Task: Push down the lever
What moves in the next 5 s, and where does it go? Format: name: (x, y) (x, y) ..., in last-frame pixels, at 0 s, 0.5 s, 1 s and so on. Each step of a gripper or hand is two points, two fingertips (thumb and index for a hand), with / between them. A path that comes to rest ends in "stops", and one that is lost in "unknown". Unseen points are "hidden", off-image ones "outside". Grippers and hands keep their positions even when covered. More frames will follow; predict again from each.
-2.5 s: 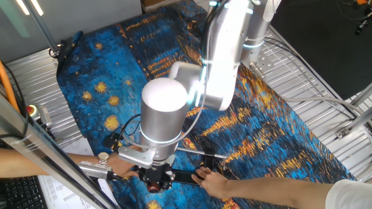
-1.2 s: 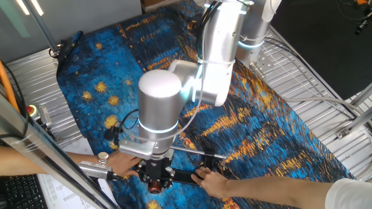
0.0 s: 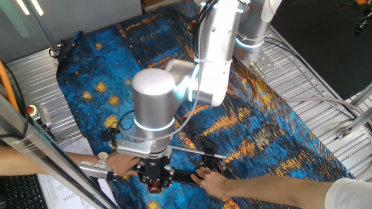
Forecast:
gripper: (161, 189)/(150, 186) (159, 192)/(148, 189) (160, 192)/(150, 189) (160, 196)/(149, 192) stops

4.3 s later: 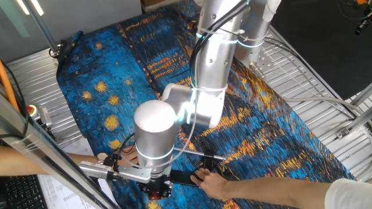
metal lever with red handle: (155, 179) (155, 179) (155, 179) (155, 179) (155, 178) (156, 176) stops
hand with wristwatch on the left: (137, 174)/(145, 153) (138, 174)/(145, 153) (138, 174)/(145, 153) (137, 174)/(145, 153) (134, 172)/(142, 152) (123, 171)/(135, 151) (110, 179)/(124, 153) (99, 185)/(113, 159) (96, 187)/(109, 162) outside outside
middle hand: outside outside outside outside outside outside (138, 208)/(139, 204) (119, 202)/(132, 194) (107, 199)/(126, 188) (110, 202)/(124, 190) outside
gripper: (160, 197)/(150, 194) (160, 198)/(149, 195) (160, 197)/(149, 194) (163, 196)/(146, 192) (168, 194)/(141, 189) (168, 186)/(145, 182) (168, 180)/(146, 176) (170, 181)/(147, 177) (172, 180)/(150, 176) stops

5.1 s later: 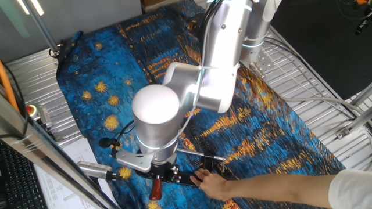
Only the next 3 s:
gripper: (172, 181)/(151, 174) (168, 182)/(153, 175) (173, 169)/(158, 162) (172, 172)/(157, 164) (172, 173)/(159, 162) (169, 165)/(159, 154) (157, 145)/(149, 138)

